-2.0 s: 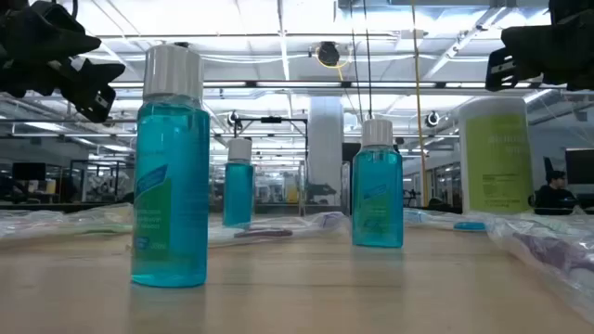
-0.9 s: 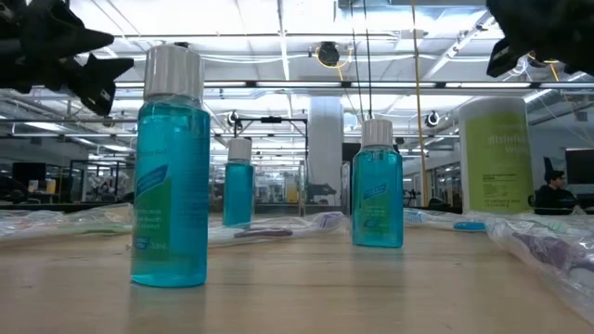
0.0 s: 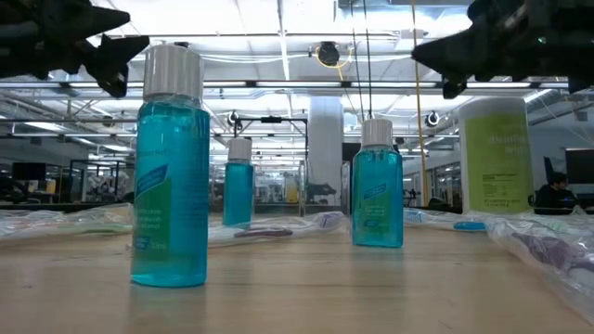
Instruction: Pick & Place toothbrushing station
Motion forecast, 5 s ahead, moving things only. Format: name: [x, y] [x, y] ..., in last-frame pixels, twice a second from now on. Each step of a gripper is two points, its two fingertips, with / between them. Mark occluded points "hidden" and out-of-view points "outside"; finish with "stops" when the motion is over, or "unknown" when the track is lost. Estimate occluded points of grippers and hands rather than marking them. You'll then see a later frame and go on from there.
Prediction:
blue wrapped toothbrush: [20, 217] [20, 217] [20, 217] [20, 217] [20, 217] [19, 216] [45, 194] [177, 90] [233, 94] [255, 127] [253, 152]
robot's left gripper: [150, 41]/[130, 18] [154, 107]/[152, 89] [58, 164]/[71, 154] [7, 192]/[32, 192] [1, 208]/[27, 210] [7, 225]/[23, 226] [70, 204]/[72, 204] [202, 80]/[202, 79] [252, 54]/[253, 54] [263, 111]/[265, 110] [265, 124]/[270, 123]
robot's right gripper: [411, 48]/[409, 51] [399, 49]/[393, 61] [399, 41]/[393, 53] [399, 37]/[393, 48] [399, 37]/[393, 48] [399, 37]/[393, 48] [399, 31]/[394, 42] [399, 30]/[393, 41] [399, 40]/[393, 50] stops

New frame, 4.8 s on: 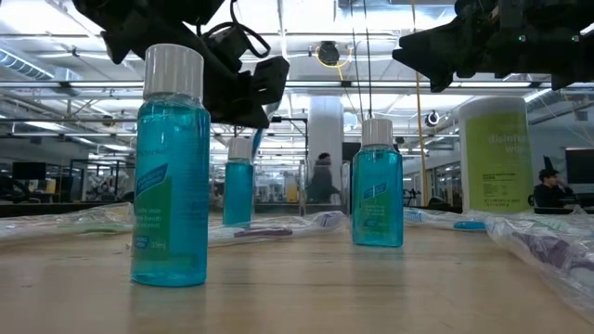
blue wrapped toothbrush: [254, 148] [251, 158] [250, 164] stops
robot's left gripper: [266, 123]/[268, 122] [261, 129]/[271, 128] [241, 121]/[258, 117] [250, 90]/[250, 74] [256, 141]/[252, 134] [256, 142]/[253, 138] [256, 143]/[254, 139] [254, 155]/[252, 152] [257, 165]/[255, 164] stops
robot's right gripper: [399, 43]/[393, 54] [399, 43]/[393, 54] [399, 46]/[393, 60] [395, 52]/[389, 70] [395, 46]/[389, 64] stops

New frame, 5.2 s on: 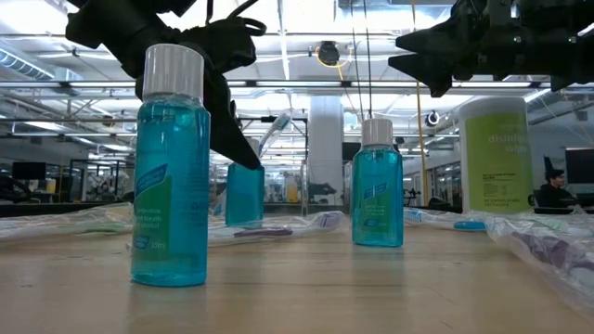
small blue mouthwash bottle: [245, 184] [286, 132] [276, 132] [268, 149] [268, 171] [270, 179] [269, 181] [268, 186] stops
robot's left gripper: [258, 163]/[257, 163] [292, 114]/[296, 109] [291, 100]/[297, 97] [271, 139]/[281, 136] [266, 162]/[276, 160] [268, 165]/[278, 165] [268, 168]/[278, 167] [267, 165]/[286, 164] [265, 114]/[282, 105] [229, 66]/[239, 55] [197, 83]/[204, 75]
robot's right gripper: [395, 43]/[389, 61] [395, 43]/[389, 61] [395, 49]/[389, 66] [395, 52]/[389, 71] [395, 46]/[389, 64] [395, 45]/[389, 63] [395, 45]/[389, 63] [395, 45]/[389, 63] [395, 45]/[389, 63] [398, 46]/[390, 66] [383, 108]/[384, 117]

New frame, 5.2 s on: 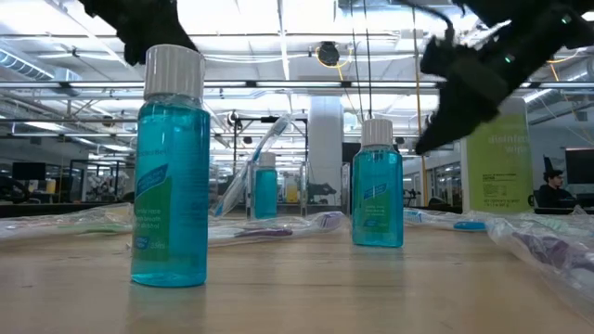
gray wrapped toothbrush: [536, 221] [536, 221] [536, 221] [527, 220] [486, 191] [413, 79] [351, 65] [313, 99] [309, 139] [307, 157] [307, 160]
robot's left gripper: [197, 73]/[204, 62] [198, 71]/[204, 60] [198, 71]/[204, 60] [198, 71]/[204, 59] [198, 71]/[203, 59] [198, 70]/[203, 60] [207, 58]/[212, 46] [206, 59]/[211, 48] [206, 59]/[211, 48] [199, 69]/[201, 57] [196, 73]/[198, 60]
robot's right gripper: [419, 152]/[422, 155] [504, 206]/[507, 204] [522, 239]/[527, 236] [500, 231]/[502, 231] [454, 205]/[455, 206] [378, 36]/[378, 37] [323, 17]/[323, 18] [292, 72]/[292, 73] [293, 115]/[294, 116] [295, 127]/[301, 131] [302, 100]/[311, 106]

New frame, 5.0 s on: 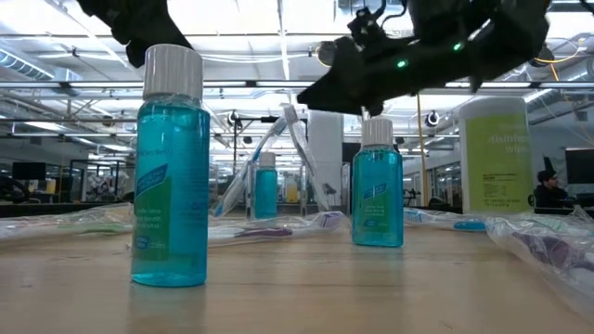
orange wrapped toothbrush: [61, 222] [61, 222] [61, 222] [61, 222] [61, 222] [62, 212] [62, 201] [63, 189] [174, 70] [236, 78] [249, 134]
robot's left gripper: [196, 73]/[198, 60] [183, 89]/[184, 73] [157, 131]/[165, 118] [99, 184]/[117, 184] [83, 215]/[103, 216] [79, 225]/[97, 225] [85, 225]/[92, 225] [122, 182]/[124, 182] [209, 2]/outside [258, 56]/[260, 55] [268, 100]/[270, 99]
robot's right gripper: [302, 100]/[311, 106] [382, 112]/[385, 120] [423, 168]/[430, 171] [418, 171]/[424, 175] [417, 170]/[424, 175] [412, 167]/[419, 172] [404, 160]/[410, 165] [404, 159]/[410, 165] [403, 159]/[409, 165] [395, 151]/[401, 157] [395, 151]/[401, 157]

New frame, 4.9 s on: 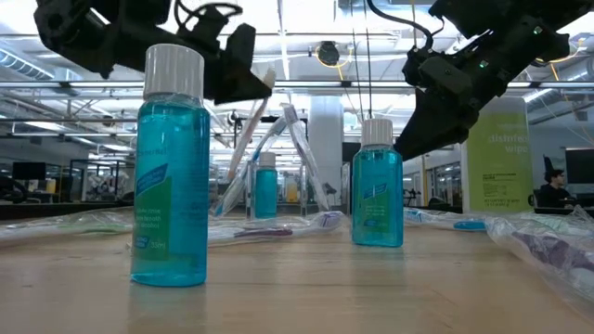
orange wrapped toothbrush: [251, 125] [242, 160] stops
robot's left gripper: [269, 92]/[271, 91] [265, 129]/[267, 128] [263, 133]/[268, 131] [259, 133]/[273, 128] [240, 77]/[255, 68] [224, 11]/outside [236, 71]/[241, 58] [244, 120]/[249, 114] [201, 143]/[201, 142] [221, 103]/[224, 96] [221, 99]/[224, 91]
robot's right gripper: [395, 151]/[401, 157] [395, 151]/[401, 157] [395, 151]/[401, 157] [395, 151]/[401, 157] [393, 141]/[394, 150] [383, 64]/[373, 84] [381, 63]/[367, 87] [373, 82]/[359, 105] [378, 92]/[362, 115] [375, 105]/[356, 130] [372, 165]/[357, 176]

